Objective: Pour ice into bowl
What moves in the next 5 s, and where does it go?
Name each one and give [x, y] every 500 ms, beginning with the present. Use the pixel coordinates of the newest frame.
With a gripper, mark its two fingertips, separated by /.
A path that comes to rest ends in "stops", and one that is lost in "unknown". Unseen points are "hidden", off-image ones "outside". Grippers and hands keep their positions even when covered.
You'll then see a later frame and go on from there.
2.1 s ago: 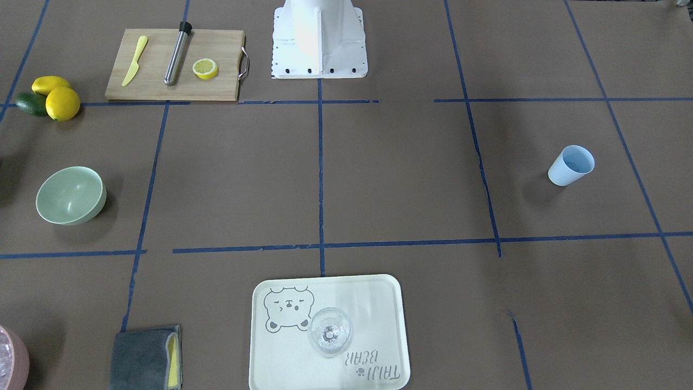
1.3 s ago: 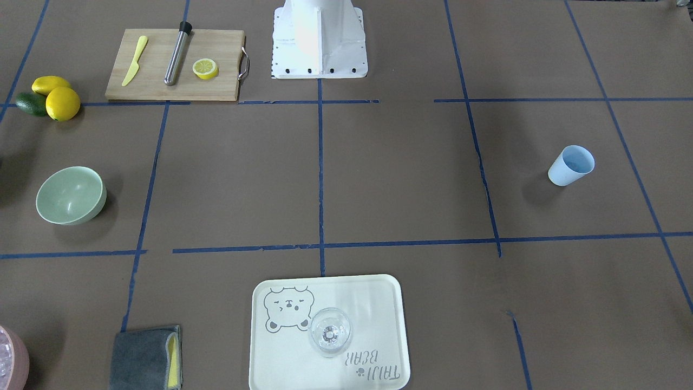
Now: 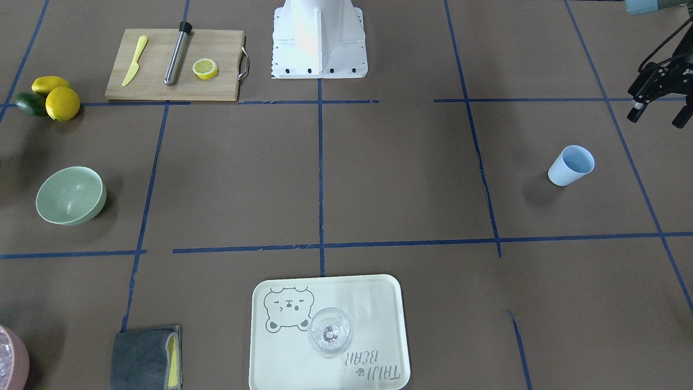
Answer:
green bowl: [71, 196] [71, 196] [73, 196] [76, 195] [79, 194] [103, 186] [133, 177] [183, 167] [282, 157] [324, 160] [360, 165]
robot's left gripper: [675, 127]/[633, 121] [672, 122]/[630, 120] [665, 121]/[624, 120] [660, 122]/[620, 122] [657, 122]/[617, 122] [621, 127]/[584, 128] [615, 124]/[578, 126] [585, 124]/[552, 127] [584, 130]/[553, 134] [586, 139]/[555, 143] [591, 148]/[559, 152]
robot's right gripper: outside [15, 189]/outside [50, 194]/[10, 195] [65, 197]/[31, 198] [62, 197]/[52, 197] [63, 192]/[61, 192] [87, 176]/[85, 176] [161, 171]/[159, 171] [258, 156]/[256, 156] [320, 157]/[318, 156] [357, 161]/[355, 161]

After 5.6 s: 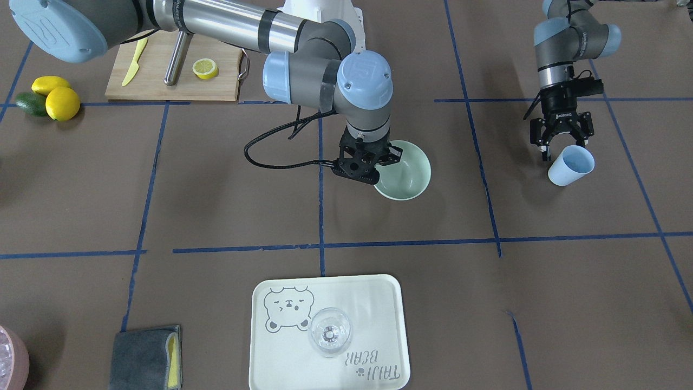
light blue cup: [571, 166] [571, 166] [571, 166] [571, 166] [572, 166] [574, 167] [575, 167] [573, 165] [571, 163] [557, 163] [536, 163]
robot's left gripper: [581, 157]/[549, 161] [575, 162]/[542, 166] [576, 163]/[543, 168] [579, 164]/[545, 169] [586, 165]/[552, 171] [586, 171]/[553, 178] [590, 175]/[557, 182] [586, 179]/[560, 183] [587, 179]/[558, 180] [574, 175]/[543, 175] [545, 179]/[512, 179]
robot's right gripper: [371, 165]/[369, 164] [375, 163]/[373, 163] [381, 161]/[379, 160] [386, 169]/[383, 168] [405, 168]/[372, 162] [413, 164]/[376, 158] [407, 173]/[368, 165] [378, 185]/[339, 175] [324, 179]/[285, 170] [290, 174]/[251, 168] [287, 172]/[249, 167]

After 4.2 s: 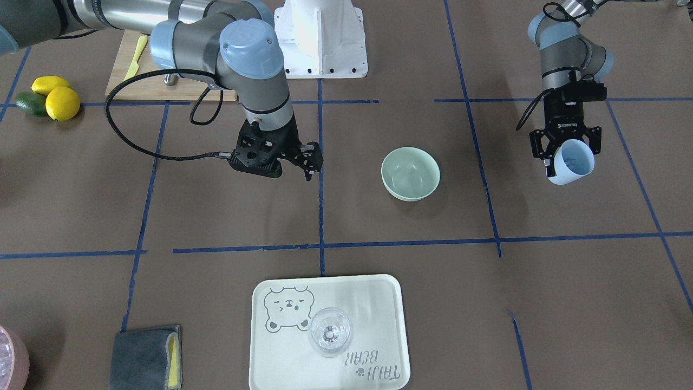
light blue cup: [571, 163] [549, 163] [528, 163] [507, 163] [489, 160] [471, 158] [458, 154] [446, 148] [450, 148] [454, 147] [458, 146]
pile of ice cubes: hidden hidden hidden [507, 166] [489, 164] [471, 162] hidden hidden hidden hidden [406, 173]
robot's left gripper: [583, 176]/[553, 177] [563, 177]/[531, 177] [539, 179]/[505, 178] [528, 178]/[495, 181] [510, 175]/[479, 180] [491, 168]/[464, 174] [467, 166]/[446, 173] [462, 156]/[447, 164] [460, 153]/[451, 159] [465, 153]/[461, 157] [467, 153]/[466, 156]
robot's right gripper: [308, 177]/[268, 169] [286, 173]/[248, 168] [289, 171]/[250, 166] [291, 170]/[253, 166] [293, 170]/[256, 166] [294, 169]/[256, 165] [295, 168]/[258, 165] stops

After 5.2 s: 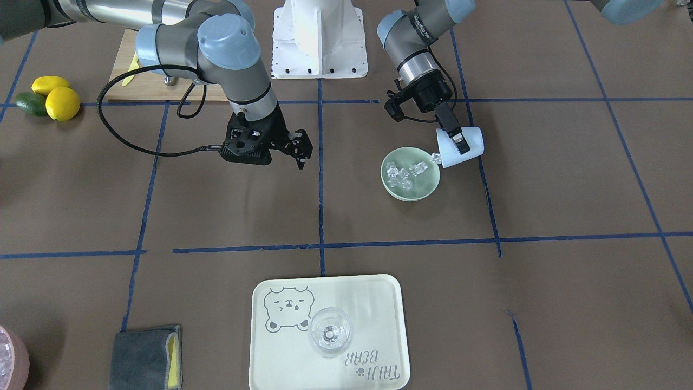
light blue cup: [459, 146] [459, 146] [458, 146] [456, 145] [449, 142] [440, 138] [458, 139] [478, 140] [511, 143] [549, 145] [578, 149]
single ice cube: [391, 168] [364, 185] [346, 196] stops
robot's left gripper: [467, 153]/[468, 155] [467, 152]/[469, 155] [466, 152]/[467, 154] [468, 149]/[462, 155] [469, 147]/[453, 158] [463, 146]/[438, 157] [456, 144]/[427, 153] [487, 151]/[456, 158] [539, 153]/[508, 156] [570, 158]/[540, 159] [591, 162]/[563, 163]
robot's right gripper: [300, 166]/[262, 162] [300, 165]/[262, 162] [300, 165]/[262, 162] [300, 165]/[263, 161] [301, 165]/[263, 161] [302, 164]/[265, 161] [303, 164]/[265, 160] [305, 162]/[267, 159] [308, 160]/[270, 157] [311, 158]/[273, 155] [321, 152]/[284, 150]

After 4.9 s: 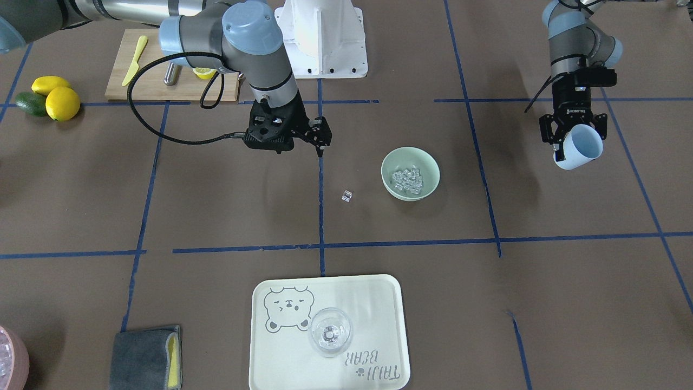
light blue cup: [578, 147] [575, 154] [571, 160] [570, 163] stops
robot's left gripper: [589, 161]/[561, 161] [587, 168]/[559, 168] [582, 173]/[554, 174] [583, 175]/[556, 176] [586, 175]/[558, 177] [591, 172]/[554, 175] [593, 172]/[556, 175] [596, 171]/[559, 174] [597, 172]/[559, 175] stops
robot's right gripper: [319, 154]/[281, 151] [330, 151]/[293, 149] [335, 152]/[298, 149] [337, 151]/[300, 149] [348, 153]/[311, 151] [372, 161]/[334, 157] [389, 168]/[352, 164] [395, 171]/[358, 167] [395, 173]/[359, 169] [393, 173]/[361, 170] [389, 172]/[370, 170]

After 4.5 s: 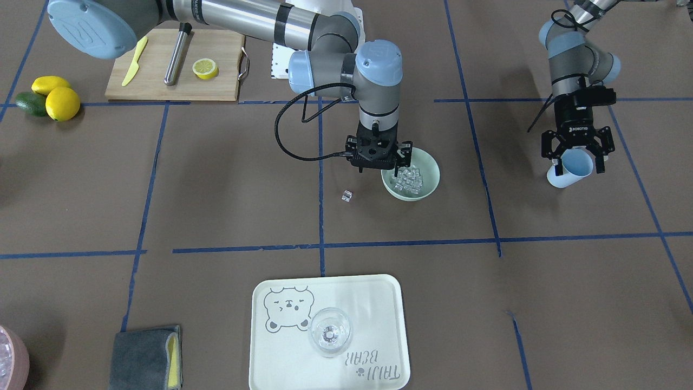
green bowl: [410, 174] [414, 169] [417, 163] [421, 158] [399, 153] [337, 154] [265, 158] [186, 164] [111, 171] [67, 178] [65, 178]
pile of ice cubes: [407, 180] [410, 174] [413, 169] [417, 163] [395, 157] [336, 159] [268, 163] [194, 167] [124, 174] [80, 180] [78, 180]
robot's left gripper: [600, 173]/[561, 176] [602, 174]/[562, 176] [608, 174]/[567, 176] [635, 178]/[589, 180] outside/[647, 189] outside/[668, 186] outside/[666, 175] outside/[664, 167] outside/[663, 160] outside/[670, 157] outside/[673, 156]
robot's right gripper: [394, 173]/[360, 170] [389, 172]/[369, 170] [383, 170]/[379, 169] [392, 161]/[390, 161] [375, 155]/[372, 155] [311, 157]/[308, 157] [235, 163]/[233, 163] [161, 170]/[159, 170] [79, 176]/[77, 177] [46, 183]/[44, 184] [46, 176]/[31, 178]

